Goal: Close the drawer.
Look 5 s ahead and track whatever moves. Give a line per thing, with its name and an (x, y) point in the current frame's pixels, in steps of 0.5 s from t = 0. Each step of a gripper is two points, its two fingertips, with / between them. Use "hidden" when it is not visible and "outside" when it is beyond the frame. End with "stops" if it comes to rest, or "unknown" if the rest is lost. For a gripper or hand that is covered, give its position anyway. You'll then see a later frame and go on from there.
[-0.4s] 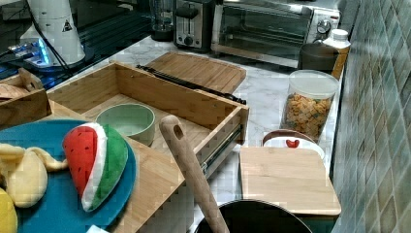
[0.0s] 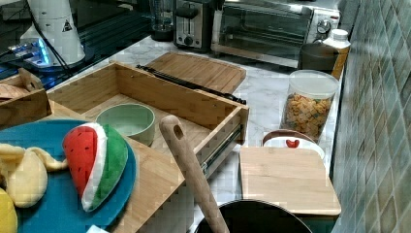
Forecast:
wooden drawer with black handle: (149, 118) (149, 118) (149, 118) (149, 118) (149, 118) (147, 120) (134, 128) (122, 137) (107, 147) (88, 160) (69, 172)
robot gripper: (217, 8)/(220, 9) (223, 28)/(227, 29) (230, 48)/(234, 49) (228, 63)/(232, 64) (220, 74)/(225, 76) (211, 86)/(216, 87) (197, 95)/(202, 97) (182, 104)/(187, 106) (167, 115)/(173, 117) (152, 126)/(158, 128) (137, 137)/(143, 140)

